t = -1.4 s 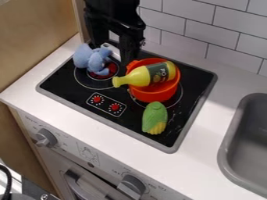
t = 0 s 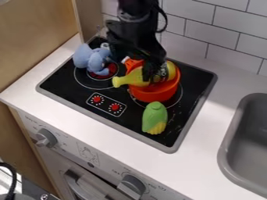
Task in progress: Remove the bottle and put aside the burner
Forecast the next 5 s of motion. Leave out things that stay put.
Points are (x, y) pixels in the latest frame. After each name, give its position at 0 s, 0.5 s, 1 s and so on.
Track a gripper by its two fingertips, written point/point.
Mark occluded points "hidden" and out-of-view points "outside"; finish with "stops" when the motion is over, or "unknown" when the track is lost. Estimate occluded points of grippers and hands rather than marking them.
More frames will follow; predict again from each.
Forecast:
yellow-green olive oil bottle: (148, 74) (148, 74) (148, 75) (150, 77) (150, 77) (150, 77) (149, 77) (150, 75) (156, 67) (134, 55) (95, 53)
black robot gripper: (116, 61)/(147, 81) (130, 67)/(160, 83) (141, 67)/(164, 80) (150, 68)/(161, 74) (151, 67)/(161, 72) (139, 66)/(163, 78) (136, 67)/(164, 82) (137, 70)/(166, 85) (144, 66)/(169, 77) (124, 56)/(146, 67) (88, 53)/(108, 66)

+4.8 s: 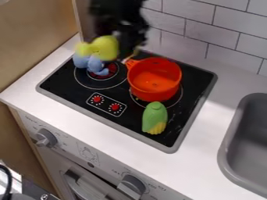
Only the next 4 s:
yellow-green olive oil bottle: (111, 47) (76, 61) (67, 73) (57, 86) (55, 87) (68, 96) (82, 105) (90, 112) (82, 115)
black robot gripper: (101, 47)/(123, 60) (72, 62)/(92, 75) (64, 73)/(84, 87) (55, 83)/(76, 98) (52, 83)/(75, 99) (59, 78)/(82, 100) (61, 69)/(84, 91) (61, 62)/(84, 83) (61, 62)/(85, 84)

